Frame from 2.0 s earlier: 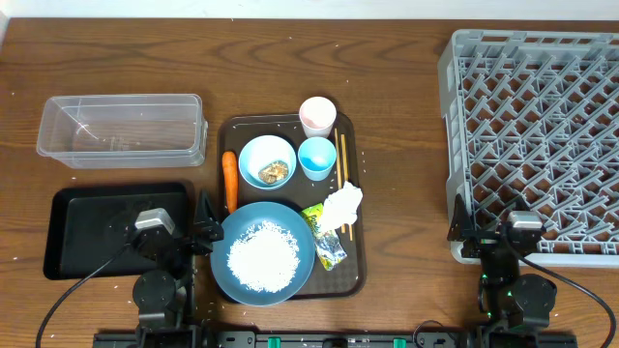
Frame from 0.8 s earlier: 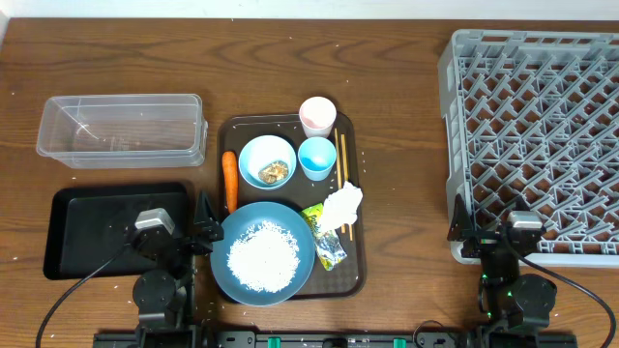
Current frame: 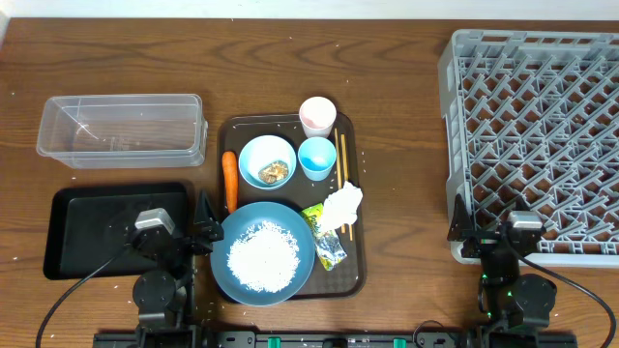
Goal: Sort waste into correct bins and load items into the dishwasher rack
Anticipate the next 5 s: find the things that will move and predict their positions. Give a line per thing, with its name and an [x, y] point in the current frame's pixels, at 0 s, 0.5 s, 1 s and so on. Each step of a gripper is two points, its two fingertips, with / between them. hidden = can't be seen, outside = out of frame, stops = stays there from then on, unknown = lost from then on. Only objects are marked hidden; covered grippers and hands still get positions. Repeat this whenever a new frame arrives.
light blue bowl: [267, 162] [267, 162] [267, 162] [267, 162] [267, 162] [267, 162] [267, 163] [265, 167] [262, 167] [249, 156] [225, 169]
robot's left gripper: [154, 203]/[201, 193] [154, 203]/[202, 193] [147, 180]/[199, 172] [158, 102]/[213, 100] [239, 115]/[286, 125] [251, 153]/[293, 163] [281, 176]/[308, 192] [287, 184]/[292, 187] [285, 185]/[286, 185] [258, 147]/[259, 147] [250, 149]/[250, 149]
robot's right gripper: [461, 196]/[514, 197] [465, 191]/[520, 192] [478, 173]/[542, 171] [481, 70]/[548, 54] [439, 62]/[485, 45] [431, 72]/[464, 57] [431, 76]/[461, 63] [432, 77]/[461, 65] stops

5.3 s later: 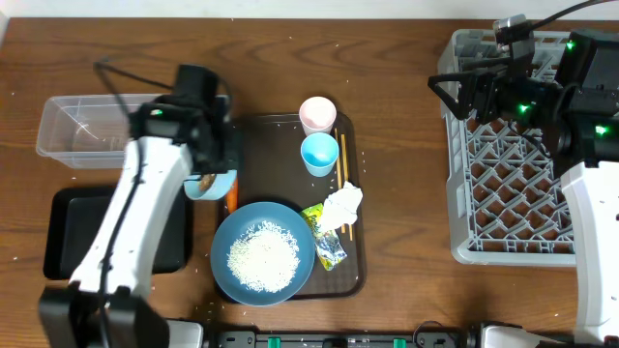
light blue bowl: [210, 176] [175, 189] [151, 205] [153, 214] [150, 222] [150, 222] [151, 222] [153, 221] [158, 218] [161, 218] [152, 222]
brown food scrap: [207, 180] hidden hidden [150, 228] [152, 237] [152, 237] [152, 237] [152, 235] [160, 230] [170, 227] [164, 229]
robot's left gripper: [222, 159]/[224, 159] [175, 169]/[176, 168] [136, 191]/[137, 190] [120, 193]/[120, 192] [150, 189]/[164, 179] [165, 198]/[196, 190] [152, 204]/[181, 190] [163, 212]/[186, 199] [167, 206]/[186, 194] [167, 207]/[186, 196] [166, 214]/[185, 203]
robot's right gripper: [431, 79]/[460, 69] [431, 79]/[460, 68] [431, 79]/[460, 69] [431, 79]/[460, 68] [431, 80]/[460, 69] [434, 83]/[468, 75] [440, 82]/[478, 76] stops

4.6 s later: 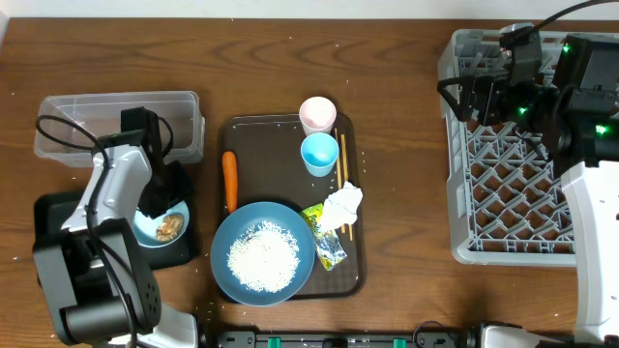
light blue bowl: [160, 219] [150, 222] [151, 222] [150, 223] [146, 223] [142, 217] [149, 211] stops
brown food scrap: [169, 227] [162, 230] [162, 230] [162, 230] [157, 231] [138, 225] [141, 216] stops
robot's left gripper: [166, 210]/[185, 199] [165, 214]/[185, 203] [147, 201]/[166, 188] [150, 202]/[167, 190] [159, 205]/[167, 199] [166, 211]/[167, 211] [166, 185]/[167, 184] [139, 184]/[140, 183] [122, 211]/[144, 193] [145, 191]/[174, 178] [161, 214]/[185, 202]

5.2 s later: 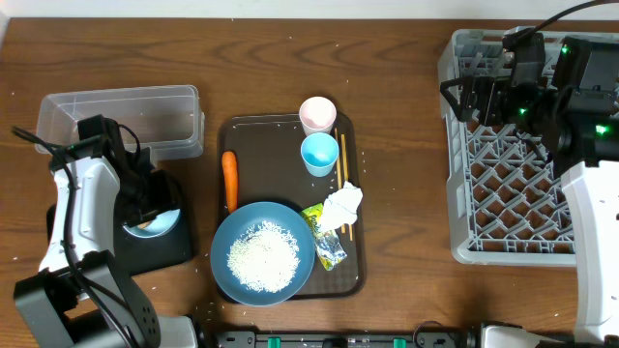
light blue bowl: [150, 209] [150, 209] [150, 209] [149, 208] [148, 207] [147, 206] [146, 205] [144, 207] [139, 220] [139, 227] [145, 222]
brown food scrap: [142, 214] [142, 214] [142, 214] hidden hidden hidden hidden hidden [133, 228] [135, 235] [143, 229]
robot's left gripper: [155, 214]/[180, 205] [143, 214]/[170, 209] [149, 216]/[175, 217] [159, 218]/[184, 223] [161, 214]/[184, 218] [162, 215]/[183, 217] [157, 215]/[178, 215] [151, 217]/[169, 218] [170, 223]/[172, 223] [170, 228]/[171, 228] [164, 205]/[165, 204]

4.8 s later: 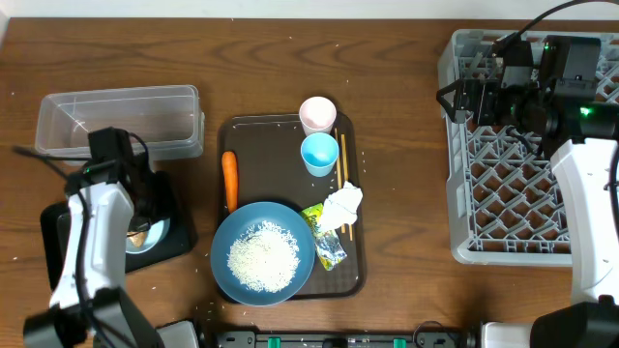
light blue bowl: [141, 226] [148, 210] [132, 186] [121, 175] [126, 185] [141, 167] [162, 144] hidden [264, 149] stops
brown food scrap: [137, 234] [152, 223] hidden hidden [127, 235] hidden hidden [72, 267] stops
robot's left gripper: [164, 208]/[166, 208] [166, 189]/[166, 188] [131, 171]/[131, 171] [119, 165]/[119, 165] [122, 179]/[123, 179] [135, 169]/[135, 169] [210, 124]/[211, 124] [277, 144]/[280, 145] [258, 136]/[296, 152] [279, 206]/[318, 231] [287, 243]/[323, 270]

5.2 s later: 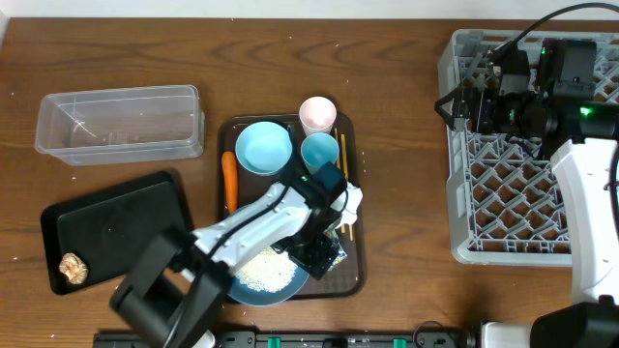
dark blue plate: [262, 253] [257, 246] [256, 236] [253, 227] [248, 219] [244, 218] [248, 203] [189, 190] [138, 193] [128, 193] [118, 192]
white rice: [263, 257] [259, 250] [258, 241] [255, 232] [249, 224] [245, 223] [251, 210] [194, 203] [146, 211] [139, 217] [132, 222]
dark brown serving tray: [290, 206] [290, 206] [290, 206] [287, 206] [282, 205] [276, 206] stops
orange carrot: [230, 181] [230, 181] [230, 180] [228, 176] [224, 168] [220, 168] [220, 168] hidden [220, 168] stops
green snack wrapper: [324, 237] [324, 237] [322, 237] [317, 238] [309, 237] stops
robot's left gripper: [286, 250]/[319, 275] [285, 248]/[309, 268] [281, 237]/[304, 254] [285, 239]/[300, 247] [291, 238]/[292, 238] [286, 240]/[287, 241] [292, 216]/[293, 216] [228, 178]/[230, 178] [184, 169]/[185, 168] [148, 153]/[149, 152] [141, 164]/[141, 163]

